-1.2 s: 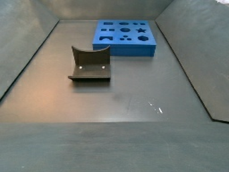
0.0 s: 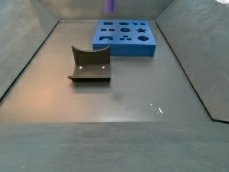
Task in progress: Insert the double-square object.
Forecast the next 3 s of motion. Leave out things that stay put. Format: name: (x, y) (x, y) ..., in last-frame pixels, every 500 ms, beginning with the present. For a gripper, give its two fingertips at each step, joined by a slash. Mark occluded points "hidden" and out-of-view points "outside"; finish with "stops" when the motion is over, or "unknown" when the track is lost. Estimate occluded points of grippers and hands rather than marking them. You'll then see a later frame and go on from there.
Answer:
purple double-square peg: (111, 2) (112, 7) (112, 13) (109, 16) (109, 16) (109, 16) (108, 19)
robot gripper: outside outside (113, 10)/(112, 7) (110, 13)/(109, 10) (109, 14)/(108, 11) (109, 14)/(108, 11) (109, 17)/(108, 14)

